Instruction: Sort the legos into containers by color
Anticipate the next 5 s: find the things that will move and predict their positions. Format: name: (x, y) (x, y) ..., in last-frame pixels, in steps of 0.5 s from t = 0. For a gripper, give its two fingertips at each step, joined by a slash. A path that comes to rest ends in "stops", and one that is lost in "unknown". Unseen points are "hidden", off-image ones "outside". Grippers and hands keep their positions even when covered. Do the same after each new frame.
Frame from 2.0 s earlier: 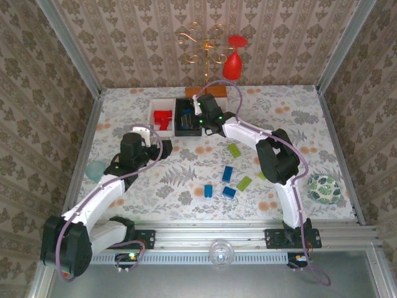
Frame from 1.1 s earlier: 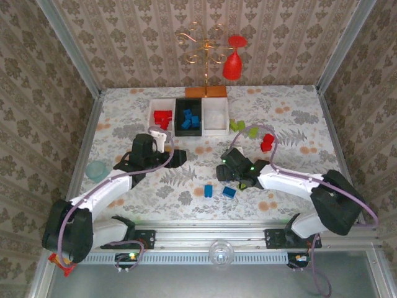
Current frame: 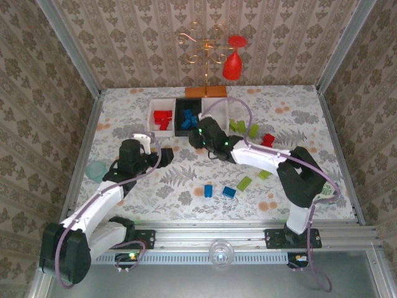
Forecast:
green lego brick: hidden (234, 150) (234, 150) hidden hidden hidden hidden (212, 117) (214, 115) stops
robot's left gripper: (155, 150)/(171, 150) (154, 148)/(170, 149) (155, 149)/(171, 149) (173, 152)/(189, 156) (174, 148)/(190, 152) (173, 149)/(189, 153) stops
robot's right gripper: (193, 136)/(199, 135) (185, 112)/(191, 112) (180, 113)/(191, 113) (216, 137)/(232, 134) (227, 152)/(242, 149) (230, 153)/(236, 151) (213, 125)/(219, 124) (209, 110)/(219, 110) (234, 121)/(244, 122) (234, 124)/(241, 124) (233, 125)/(239, 124)

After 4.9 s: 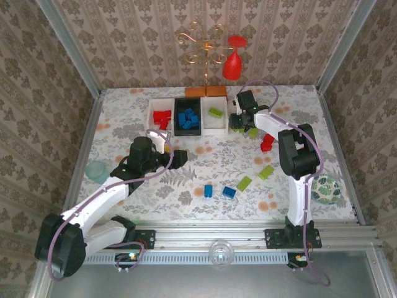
green lego brick: (234, 126) hidden hidden hidden (207, 119) (209, 117) stops
robot's left gripper: (171, 148)/(187, 152) (171, 148)/(186, 152) (170, 148)/(186, 152) (170, 148)/(186, 153) (170, 148)/(186, 153) (173, 149)/(188, 154) (189, 158)/(204, 164) (198, 185)/(214, 191) (206, 187)/(217, 192) (189, 169)/(196, 170) (178, 116)/(185, 116)
robot's right gripper: (233, 124)/(239, 123) (231, 125)/(237, 124) (229, 125)/(236, 124) (232, 123)/(236, 123) (206, 112)/(212, 112) (224, 123)/(235, 123) (236, 156)/(252, 154) (240, 150)/(263, 148) (240, 151)/(262, 148) (235, 153)/(256, 149) (226, 158)/(246, 152)

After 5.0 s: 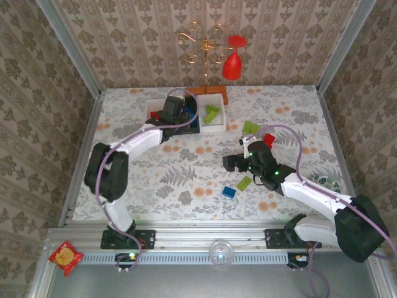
small blue lego brick: (229, 192) (229, 192) (229, 192) hidden hidden hidden hidden hidden hidden (181, 114) (181, 114)
robot's left gripper: (179, 116)/(185, 116) (178, 106)/(188, 108) (173, 118)/(189, 120) (170, 132)/(186, 134) (171, 131)/(187, 133) (171, 132)/(187, 134) (165, 135)/(182, 137) (151, 143)/(167, 142) (150, 141)/(166, 140) (164, 145)/(179, 148) (186, 145)/(200, 151)
robot's right gripper: (226, 158)/(246, 152) (230, 157)/(251, 153) (224, 178)/(244, 171) (229, 198)/(243, 192) (228, 196)/(239, 192) (228, 190)/(238, 187) (224, 177)/(232, 175) (186, 122)/(193, 122) (179, 107)/(189, 105) (217, 120)/(235, 118) (253, 146)/(274, 148)

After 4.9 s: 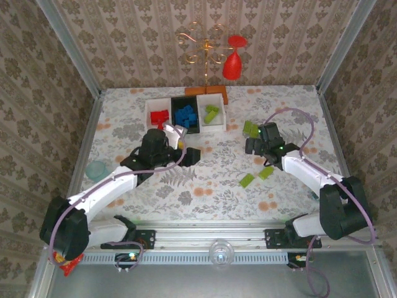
red lego brick: hidden hidden hidden hidden hidden hidden (233, 142) (190, 130) (156, 121) stops
robot's left gripper: (186, 145)/(200, 151) (183, 144)/(198, 150) (179, 141)/(194, 147) (178, 142)/(194, 148) (178, 142)/(193, 147) (177, 142)/(192, 148) (165, 141)/(182, 144) (139, 144)/(157, 141) (140, 144)/(157, 142) (153, 143)/(169, 144) (165, 145)/(180, 147)
robot's right gripper: (251, 145)/(273, 146) (257, 141)/(277, 145) (253, 146)/(270, 149) (249, 148)/(262, 149) (249, 143)/(262, 145) (251, 139)/(262, 141) (232, 139)/(240, 139) (164, 122)/(171, 121) (153, 112)/(165, 109) (202, 117)/(217, 116) (259, 128)/(276, 132)

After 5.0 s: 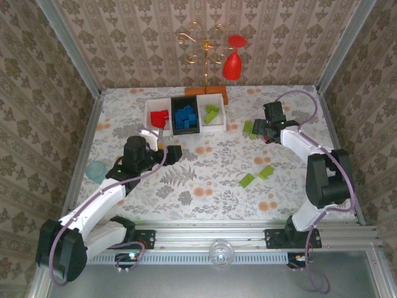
red lego brick: (269, 137) hidden hidden hidden hidden hidden hidden (161, 116) stops
robot's left gripper: (164, 145)/(180, 147) (164, 144)/(180, 146) (163, 144)/(179, 146) (163, 144)/(179, 146) (146, 143)/(164, 142) (141, 143)/(159, 142) (141, 142)/(160, 141) (147, 143)/(164, 143) (164, 146)/(179, 149) (179, 145)/(195, 149) (188, 147)/(203, 153)
robot's right gripper: (259, 128)/(276, 132) (262, 134)/(275, 139) (263, 135)/(274, 140) (263, 135)/(271, 139) (192, 124)/(200, 123) (164, 113)/(171, 112) (158, 103)/(169, 102) (179, 115)/(192, 113) (243, 128)/(258, 130) (249, 132)/(261, 134) (251, 133)/(262, 136)

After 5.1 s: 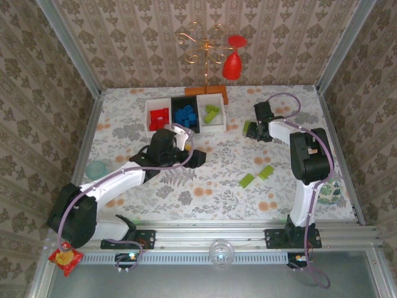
green lego brick: (247, 127) (247, 127) (247, 127) (247, 127) (247, 127) (247, 127) (247, 127) hidden hidden hidden (208, 119)
robot's left gripper: (192, 148)/(206, 155) (196, 148)/(210, 155) (196, 148)/(209, 155) (175, 143)/(191, 147) (171, 142)/(187, 145) (176, 144)/(191, 148) (179, 146)/(194, 150) (179, 146)/(195, 150) (178, 145)/(193, 149) (175, 143)/(191, 146) (175, 142)/(191, 146)
robot's right gripper: (252, 134)/(262, 136) (252, 131)/(262, 133) (256, 128)/(261, 130) (224, 118)/(229, 119) (210, 112)/(218, 113) (239, 119)/(252, 121) (242, 123)/(255, 125) (243, 126)/(252, 128) (234, 117)/(240, 118) (210, 109)/(218, 110) (224, 124)/(237, 124)

